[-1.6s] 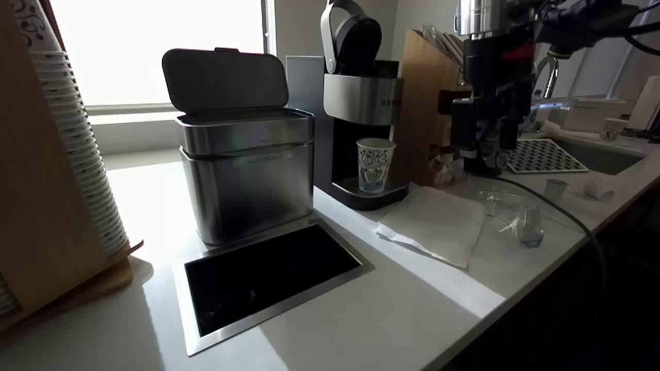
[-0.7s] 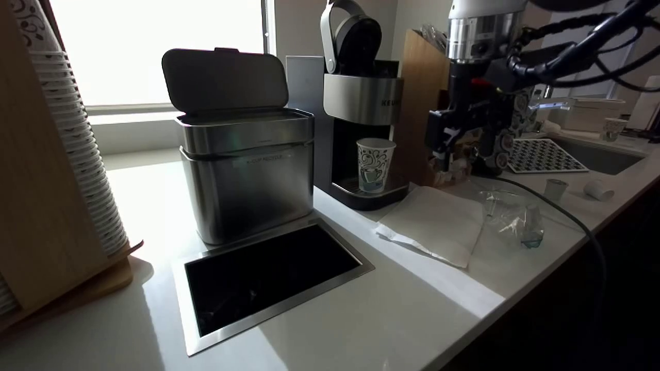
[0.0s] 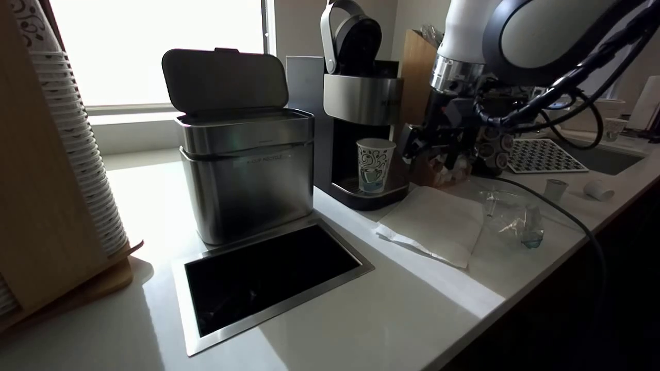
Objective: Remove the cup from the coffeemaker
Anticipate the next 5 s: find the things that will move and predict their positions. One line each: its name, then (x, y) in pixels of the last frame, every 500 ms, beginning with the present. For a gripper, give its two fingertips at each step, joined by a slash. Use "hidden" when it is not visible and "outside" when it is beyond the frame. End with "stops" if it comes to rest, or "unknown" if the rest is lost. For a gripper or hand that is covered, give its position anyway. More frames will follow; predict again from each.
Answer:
gripper: (446, 167)/(409, 172) (446, 166)/(409, 169) (438, 159)/(400, 156) (433, 155)/(396, 149) (426, 156)/(391, 146) (422, 155)/(388, 142) (414, 158)/(390, 148) (405, 160)/(389, 153) (413, 165)/(380, 150) (412, 162)/(379, 145) (408, 163)/(375, 143)

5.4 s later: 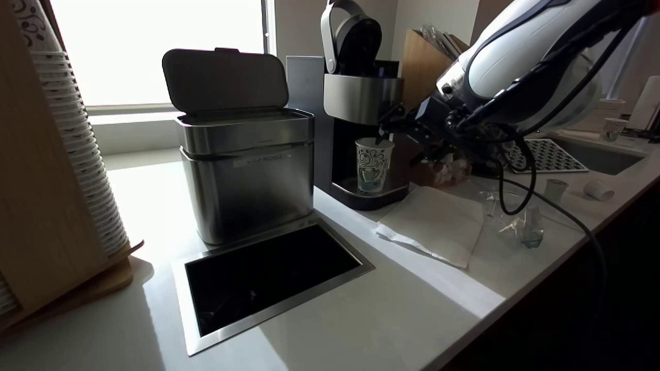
patterned paper cup: (373, 164) (374, 164) (374, 164) (376, 164) (377, 163) (379, 163) (378, 161) (382, 159) (393, 159) (398, 158) (404, 163)
gripper: (409, 164)/(377, 144) (422, 161)/(392, 143) (423, 162)/(393, 145) (416, 162)/(394, 149) (418, 164)/(393, 149) (406, 165)/(392, 157) (392, 164)/(389, 162) (391, 163)/(391, 163) (404, 161)/(404, 161) (414, 159)/(414, 159) (418, 163)/(417, 163)

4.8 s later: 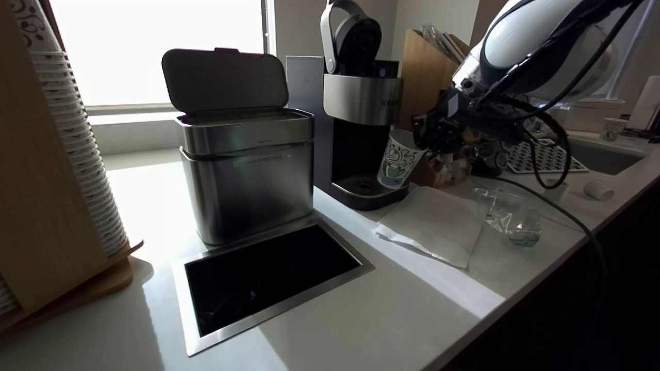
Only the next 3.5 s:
patterned paper cup: (400, 159) (410, 169) (413, 180) (414, 192) (413, 203) stops
gripper: (415, 160)/(414, 160) (424, 167)/(424, 167) (429, 177)/(428, 177) (427, 186)/(426, 186) (425, 199)/(424, 199) (432, 200)/(418, 202) (438, 187)/(408, 191) (437, 174)/(406, 176)

